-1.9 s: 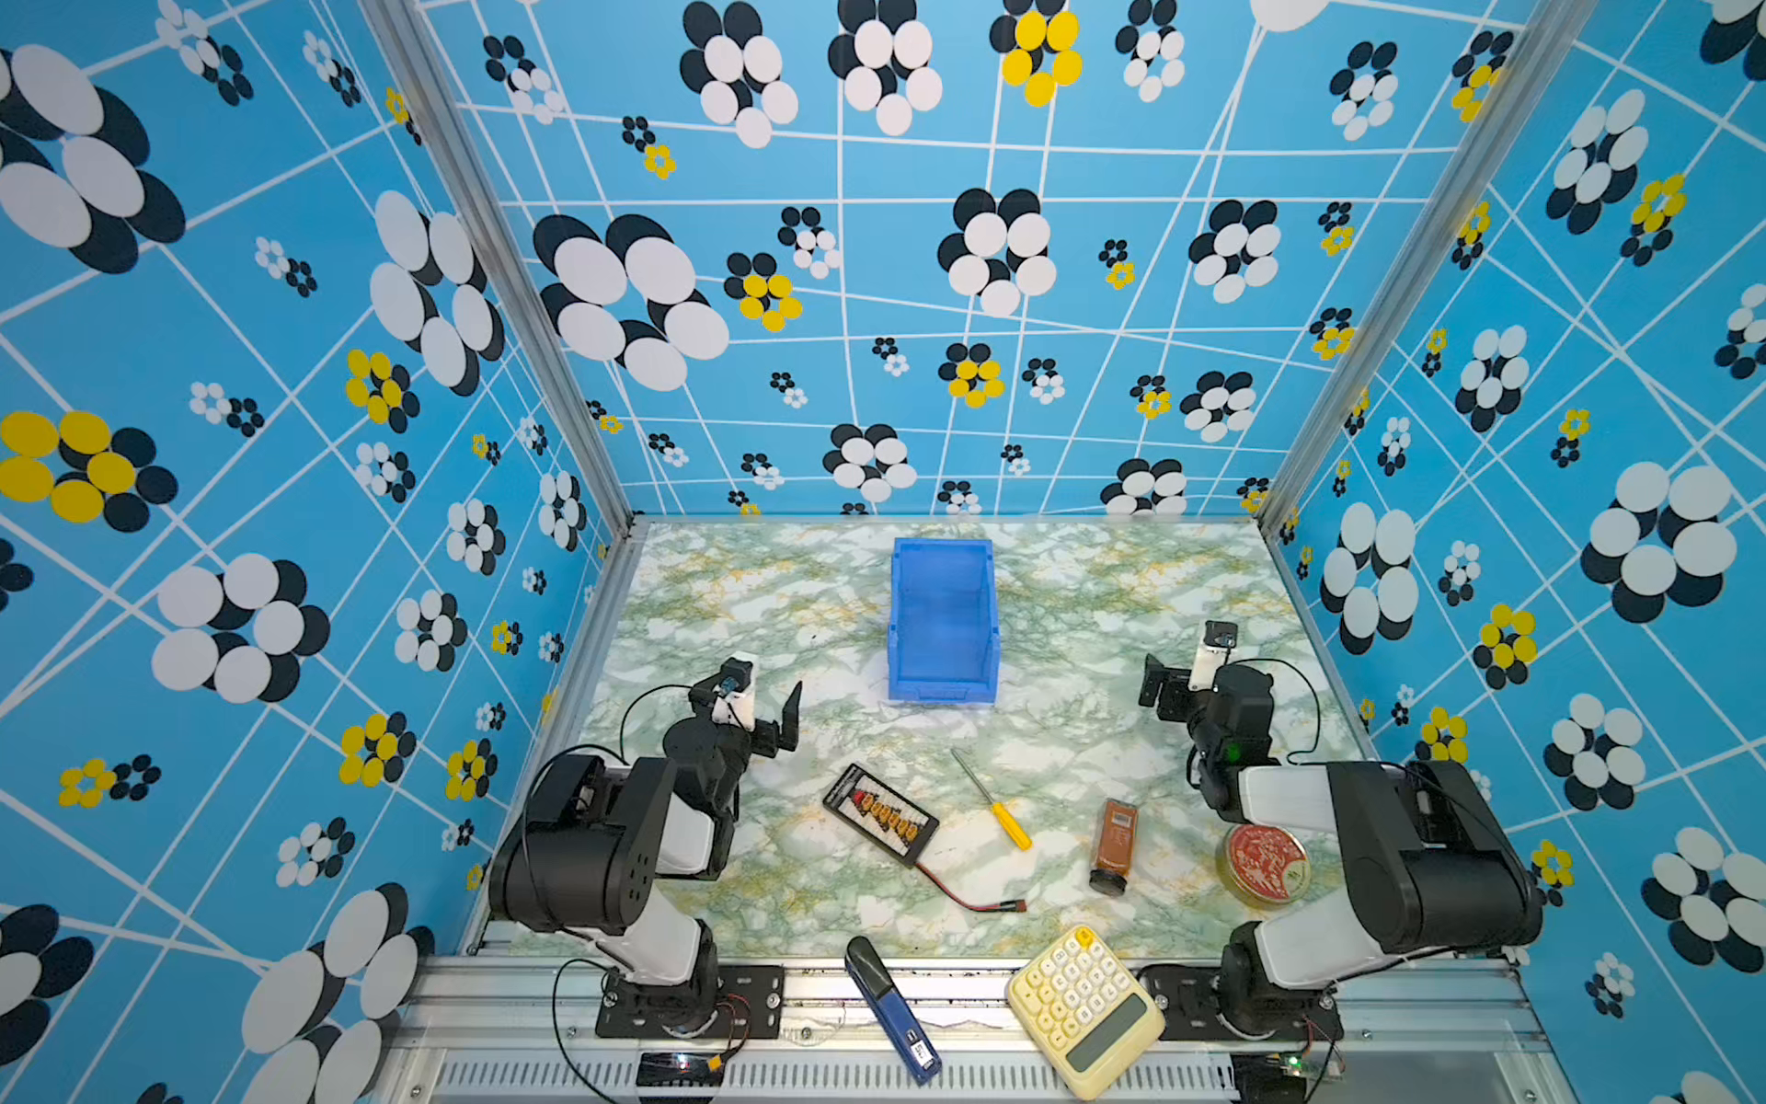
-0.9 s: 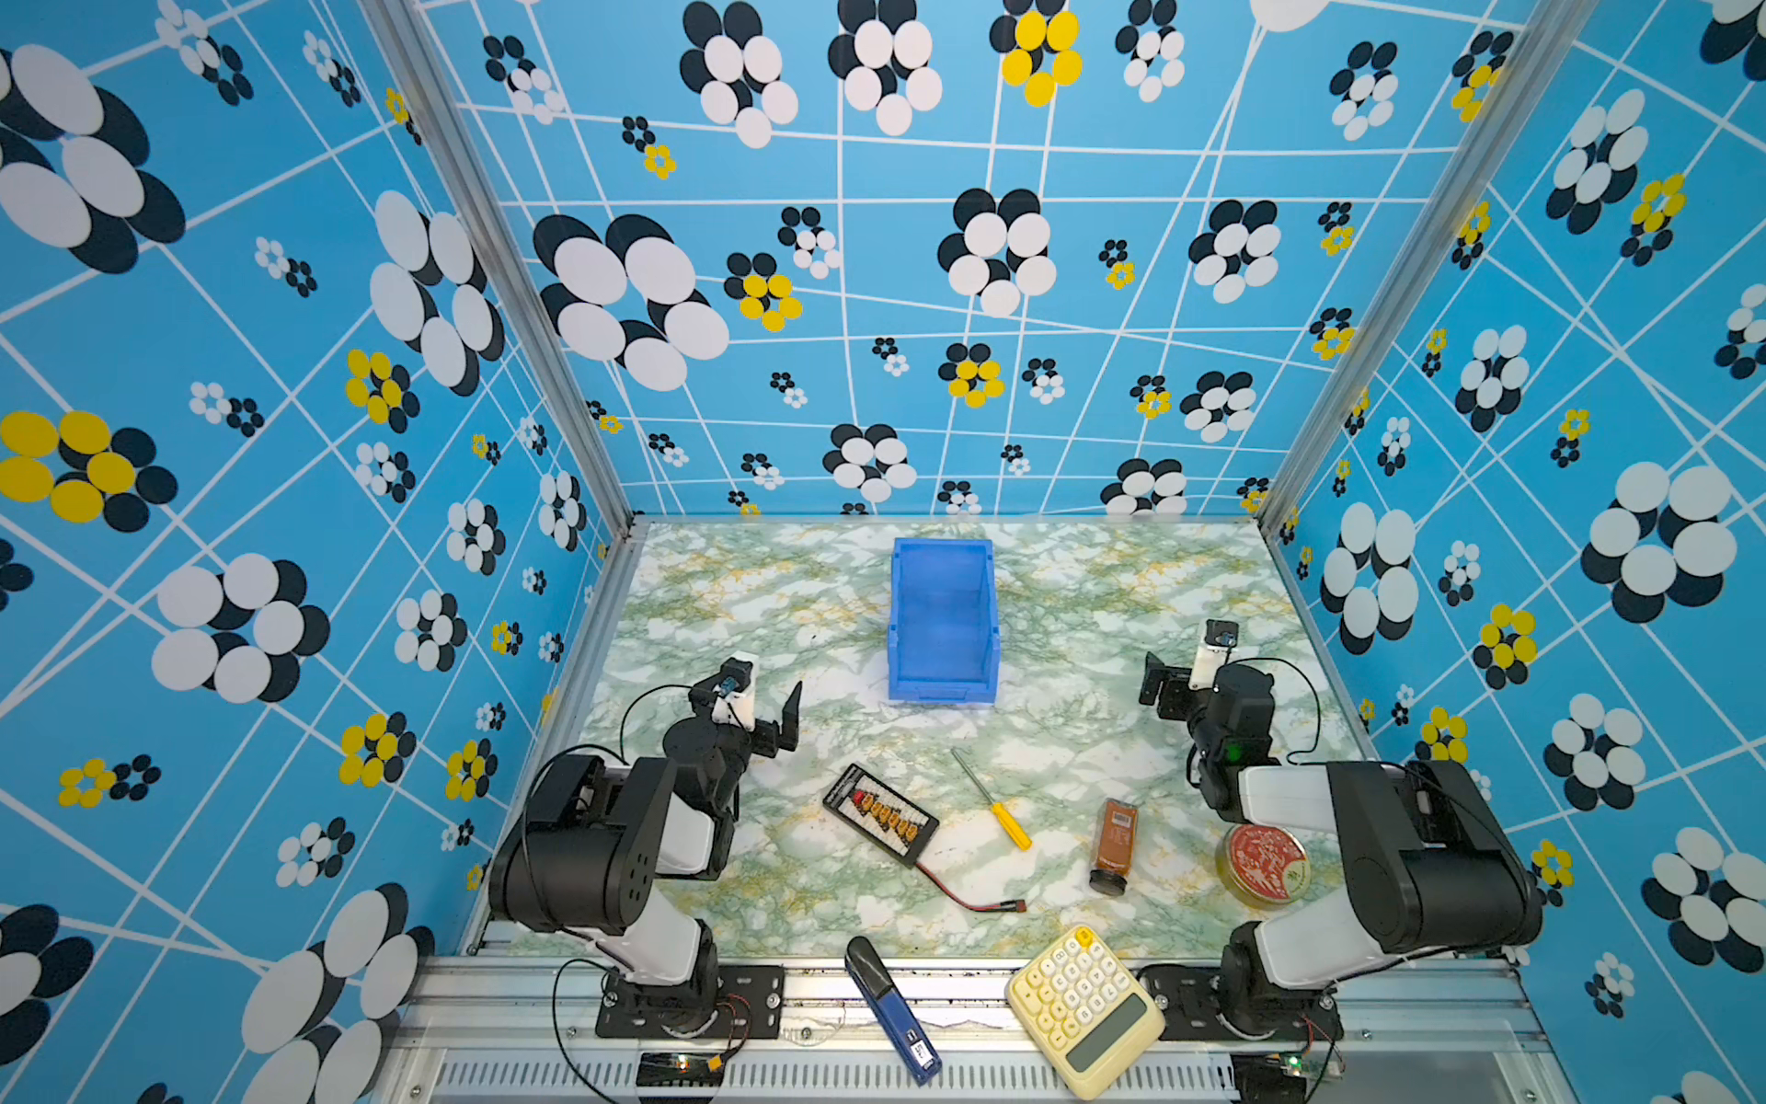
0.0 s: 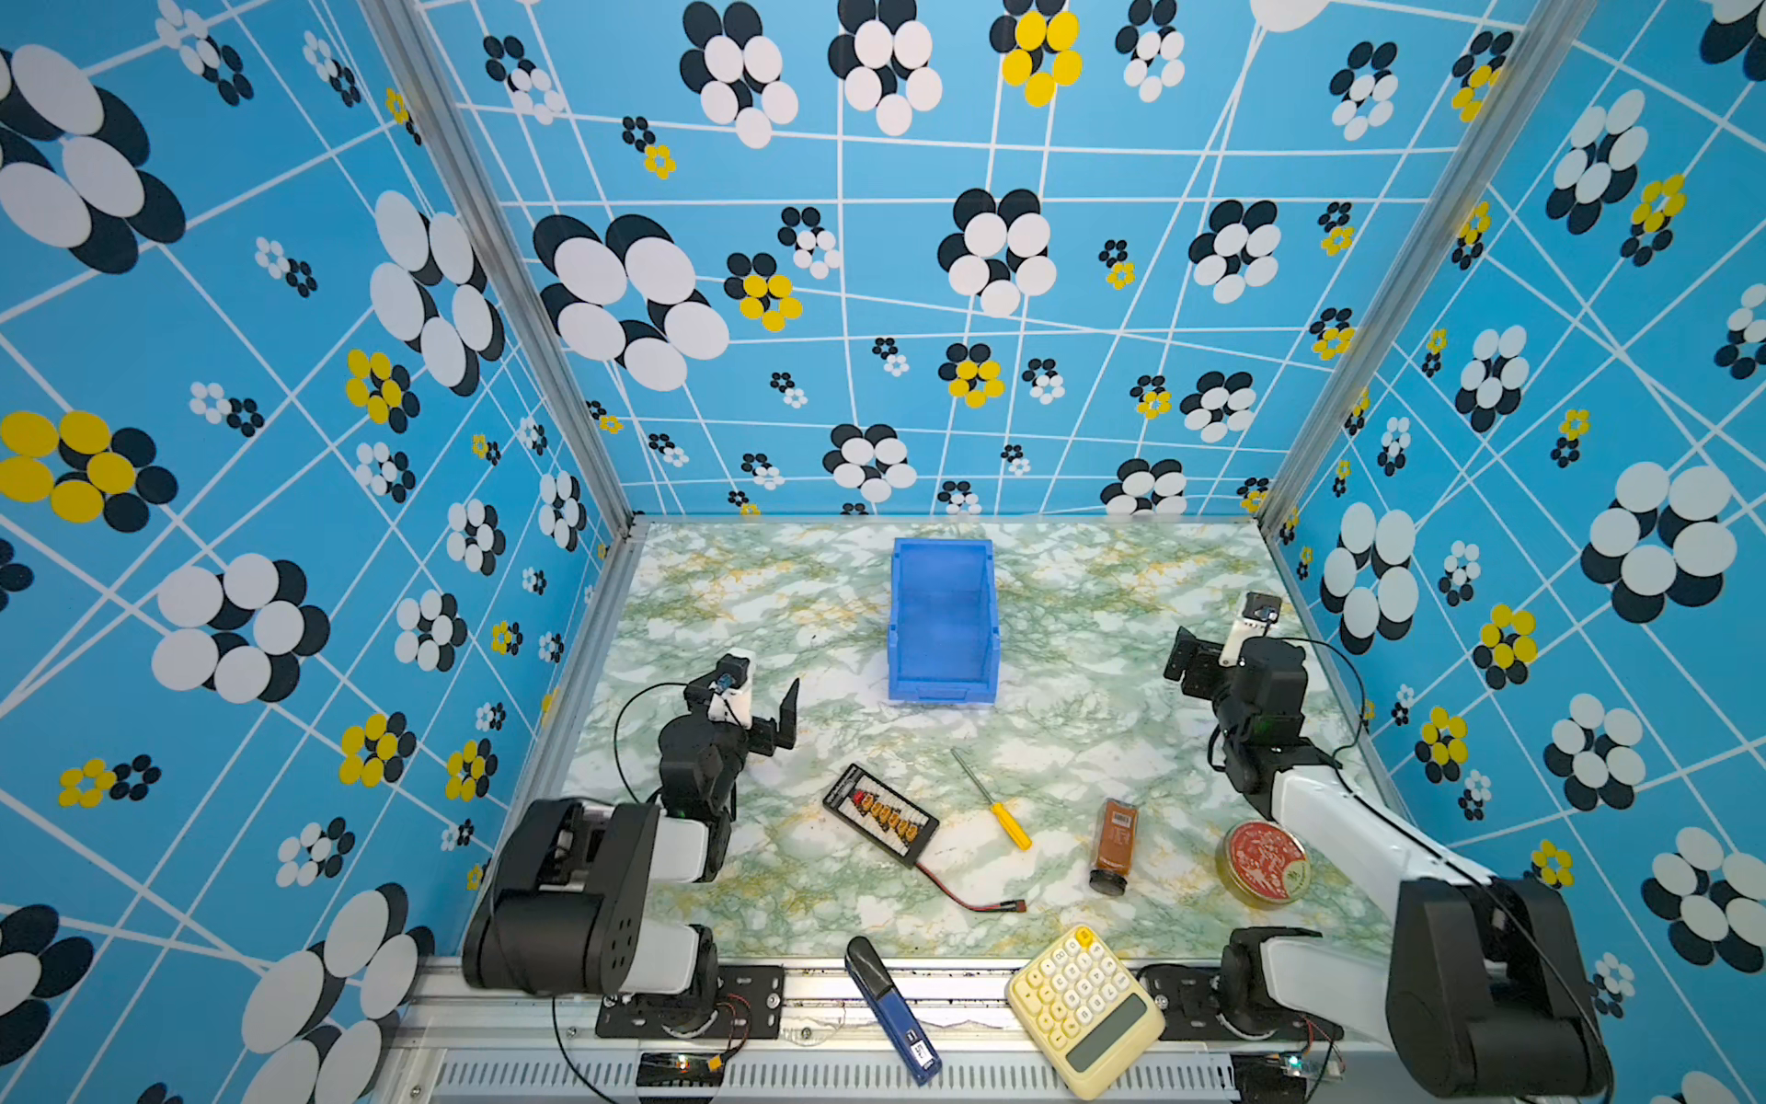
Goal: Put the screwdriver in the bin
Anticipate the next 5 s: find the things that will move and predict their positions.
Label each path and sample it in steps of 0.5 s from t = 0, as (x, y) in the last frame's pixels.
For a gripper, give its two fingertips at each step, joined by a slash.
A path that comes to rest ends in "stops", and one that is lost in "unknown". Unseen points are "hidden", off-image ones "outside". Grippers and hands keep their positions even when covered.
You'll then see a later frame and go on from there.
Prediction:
yellow-handled screwdriver: (996, 806) (996, 806) (996, 806) (996, 806) (996, 806) hidden (1004, 798) (971, 726) hidden hidden hidden
robot's left gripper: (731, 663)/(795, 681) (732, 643)/(795, 674) (743, 637)/(806, 672) (751, 660)/(813, 691) (752, 660)/(814, 692) (754, 662)/(815, 693) (751, 662)/(813, 692) (764, 664)/(823, 696) (763, 665)/(823, 703) stops
robot's right gripper: (1181, 631)/(1250, 646) (1102, 698)/(1160, 699) (1006, 801)/(1045, 784) (993, 832)/(1020, 818) (998, 833)/(1013, 826) (998, 829)/(1008, 823) (1002, 822)/(1012, 817) (976, 765)/(986, 760) (942, 638)/(952, 636) (925, 641)/(934, 639) (923, 648)/(932, 646)

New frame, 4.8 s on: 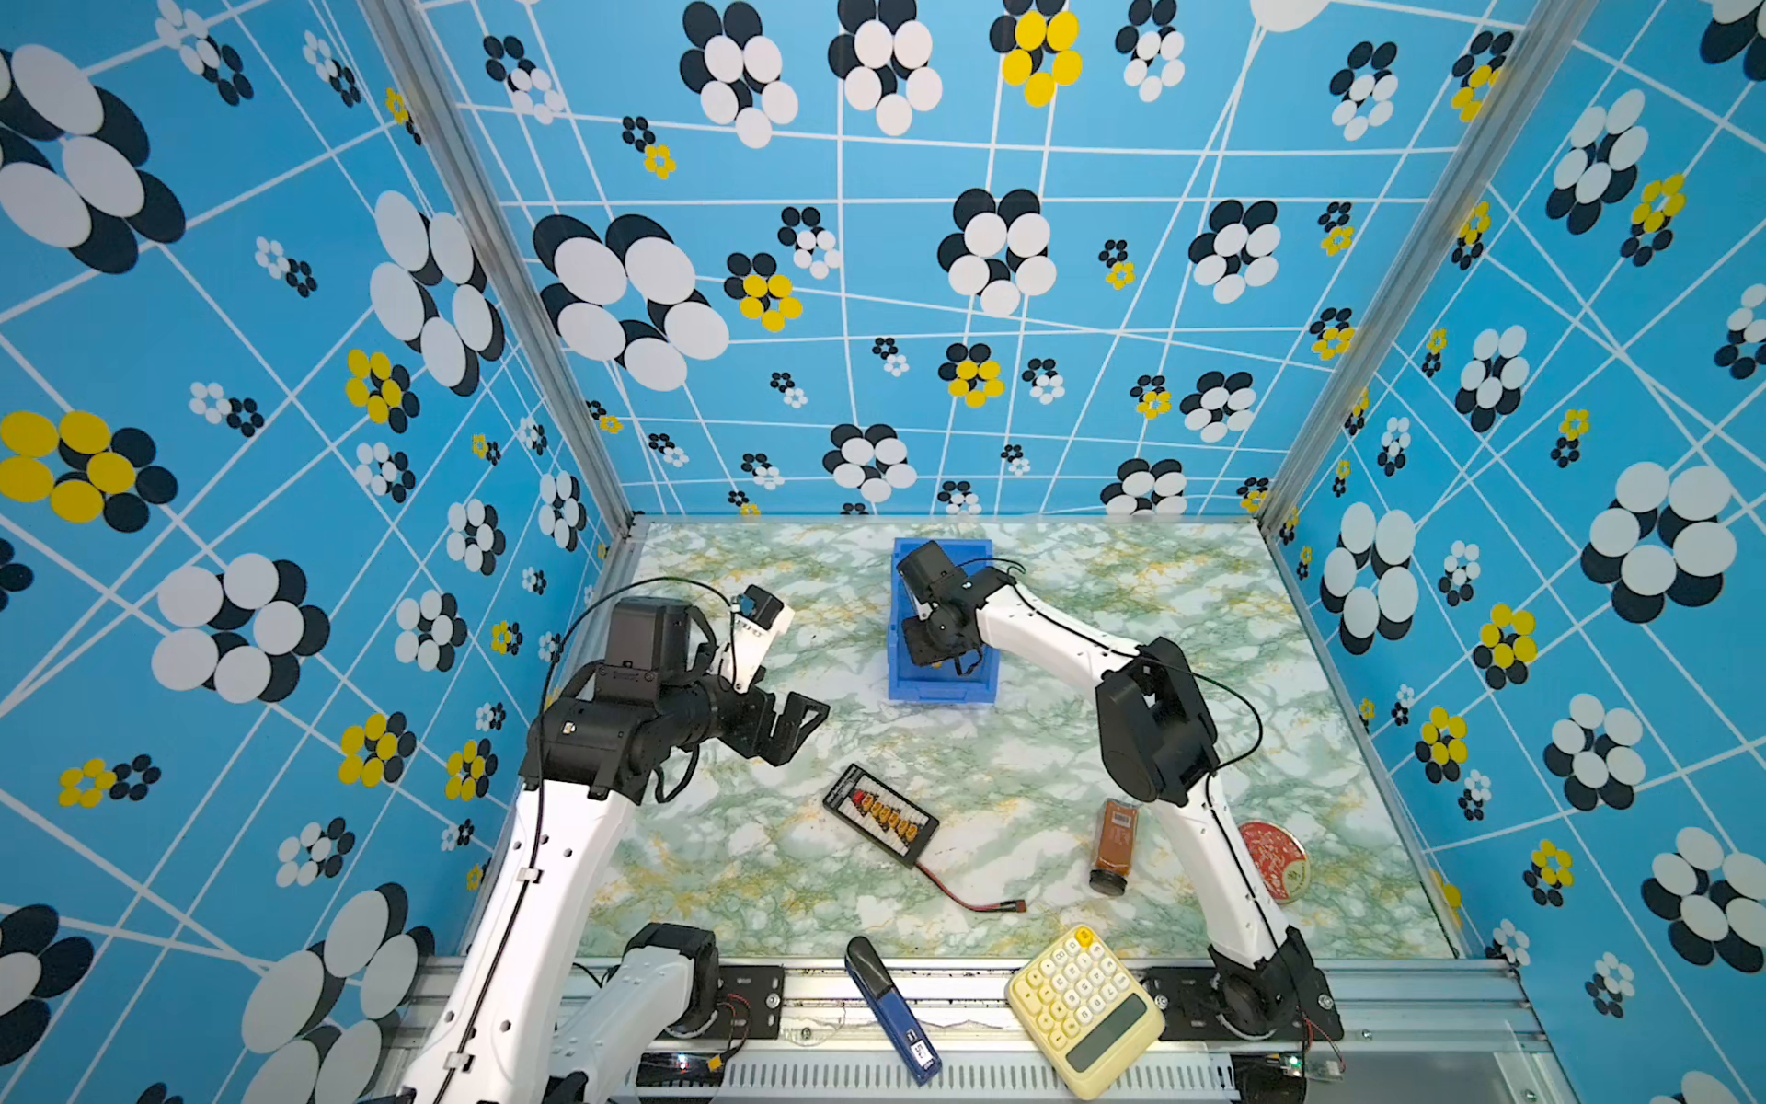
robot's left gripper: (771, 670)/(829, 708) (774, 673)/(831, 711) (772, 675)/(830, 712) (762, 669)/(822, 702) (744, 660)/(808, 683) (736, 648)/(800, 665) (689, 659)/(755, 659) (694, 676)/(759, 678) (694, 678)/(759, 679) (696, 675)/(761, 676) (677, 676)/(744, 670)
robot's right gripper: (923, 647)/(932, 645) (924, 650)/(935, 647) (922, 650)/(937, 646) (939, 600)/(960, 595) (1041, 657)/(1083, 649) (1105, 660)/(1163, 661) (1139, 663)/(1204, 670) (1172, 671)/(1238, 684) (1190, 696)/(1257, 712) (1191, 692)/(1255, 707) (1164, 664)/(1232, 677)

